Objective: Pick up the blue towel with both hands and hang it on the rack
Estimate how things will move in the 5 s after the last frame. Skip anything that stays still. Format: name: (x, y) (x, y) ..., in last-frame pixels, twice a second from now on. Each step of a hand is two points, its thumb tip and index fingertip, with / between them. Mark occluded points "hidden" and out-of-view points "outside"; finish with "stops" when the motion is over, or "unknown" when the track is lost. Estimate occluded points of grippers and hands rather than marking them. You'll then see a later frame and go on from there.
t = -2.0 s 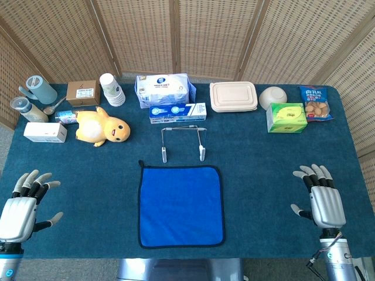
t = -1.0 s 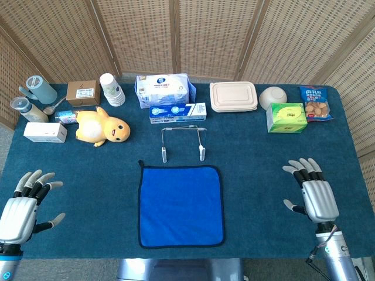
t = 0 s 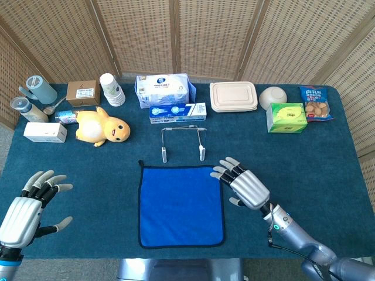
left hand: (71, 218)/(71, 186) (73, 220)/(74, 188) (74, 220)/(74, 189) (73, 221)/(73, 189) (72, 221)/(73, 190) (69, 221)/(69, 190) (66, 221)/(66, 190) (65, 222)/(64, 190) (64, 222)/(63, 191) (66, 224)/(65, 193) (61, 225)/(59, 194)
right hand: (230, 199)/(211, 174) (224, 200)/(203, 180) (228, 202)/(205, 183) (229, 203)/(206, 184) (227, 203)/(204, 184) (223, 203)/(200, 184) (218, 203)/(195, 184) (211, 201)/(189, 182) (209, 199)/(186, 180) (215, 204)/(193, 186) (204, 204)/(180, 188)

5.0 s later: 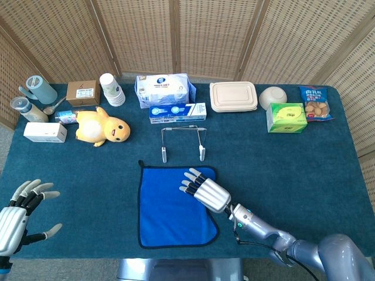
left hand: (61, 225)/(59, 194) (60, 225)/(58, 194) (62, 226)/(62, 195) (76, 224)/(83, 197) (106, 219)/(120, 200) (118, 211)/(134, 194) (127, 209)/(143, 193) (136, 209)/(152, 194) (141, 209)/(157, 194) (145, 207)/(160, 194) (153, 205)/(164, 194)
right hand: (204, 204)/(180, 188) (204, 204)/(190, 196) (202, 203)/(193, 199) (204, 204)/(195, 201) (205, 204)/(196, 200) (206, 203)/(197, 199) (207, 203)/(198, 198) (208, 202)/(199, 197) stops

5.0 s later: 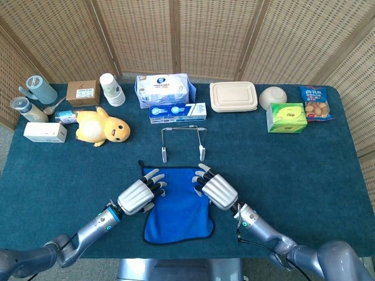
blue towel: (179, 204) (179, 204) (179, 204) (179, 204) (180, 204) (181, 203) (180, 204) (172, 199) (173, 188) (173, 184) (169, 181)
left hand: (153, 205)/(164, 194) (155, 201)/(163, 193) (140, 203)/(154, 184) (146, 205)/(161, 188) (149, 204)/(162, 190) (154, 202)/(159, 197) (151, 203)/(148, 198) (137, 197)/(134, 191) (125, 188)/(121, 183) (121, 182)/(117, 177) (121, 178)/(116, 172)
right hand: (210, 201)/(201, 196) (211, 201)/(202, 196) (209, 201)/(200, 196) (210, 201)/(202, 195) (212, 200)/(203, 194) (212, 199)/(202, 193) (210, 199)/(201, 193) (209, 196)/(199, 188) (216, 190)/(208, 180) (216, 189)/(208, 179) (209, 187)/(200, 177)

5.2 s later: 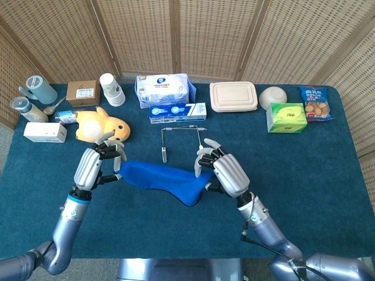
blue towel: (167, 180) (161, 163) (162, 147) (168, 133) (172, 124) (174, 125) (174, 129) (174, 132) (175, 134) (177, 134) (179, 133)
left hand: (121, 176)/(116, 170) (118, 159)/(114, 153) (124, 143)/(120, 137) (135, 129)/(130, 122) (144, 119)/(139, 112) (146, 119)/(141, 113) (144, 123)/(139, 118) (142, 128)/(138, 122) (142, 131)/(137, 125) (144, 131)/(140, 125) (147, 131)/(143, 125)
right hand: (206, 187)/(197, 176) (198, 172)/(189, 161) (197, 152)/(189, 142) (200, 133)/(191, 122) (201, 122)/(194, 112) (203, 124)/(195, 114) (203, 130)/(195, 121) (204, 133)/(196, 124) (205, 135)/(198, 126) (208, 133)/(201, 124) (212, 131)/(205, 122)

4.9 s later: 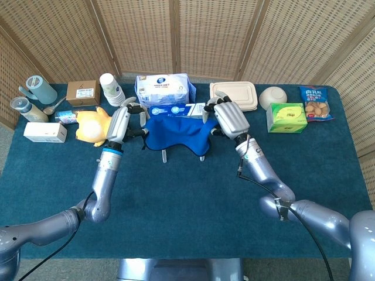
blue towel: (179, 133) (180, 133) (180, 134) (178, 136) (174, 140) (172, 142) (168, 144) stops
left hand: (147, 131)/(143, 125) (148, 131)/(144, 125) (147, 131)/(143, 125) (145, 133)/(142, 126) (137, 139)/(137, 124) (133, 141)/(139, 98) (129, 145)/(138, 103) (126, 145)/(137, 103) (127, 144)/(138, 102) (129, 146)/(139, 104) (129, 149)/(140, 109)
right hand: (212, 131)/(204, 122) (213, 131)/(206, 121) (213, 132)/(206, 123) (213, 134)/(204, 121) (216, 137)/(198, 109) (219, 138)/(199, 108) (223, 138)/(201, 109) (227, 140)/(203, 110) (229, 140)/(205, 110) stops

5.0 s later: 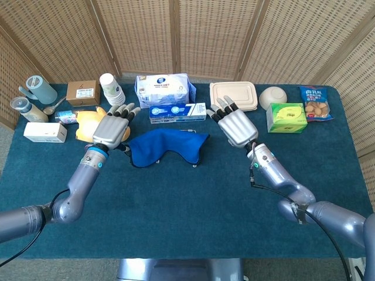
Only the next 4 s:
left hand: (129, 149)/(139, 109) (136, 153)/(144, 111) (134, 157)/(143, 116) (123, 152)/(130, 112) (103, 153)/(103, 108) (70, 176)/(63, 132) (36, 209)/(25, 174) (26, 224)/(14, 192) (35, 220)/(24, 187)
right hand: (229, 140)/(207, 111) (231, 140)/(209, 110) (230, 141)/(208, 110) (230, 142)/(208, 111) (237, 142)/(218, 111) (259, 151)/(249, 120) (290, 175)/(287, 147) (310, 191)/(310, 163) (310, 195)/(311, 167)

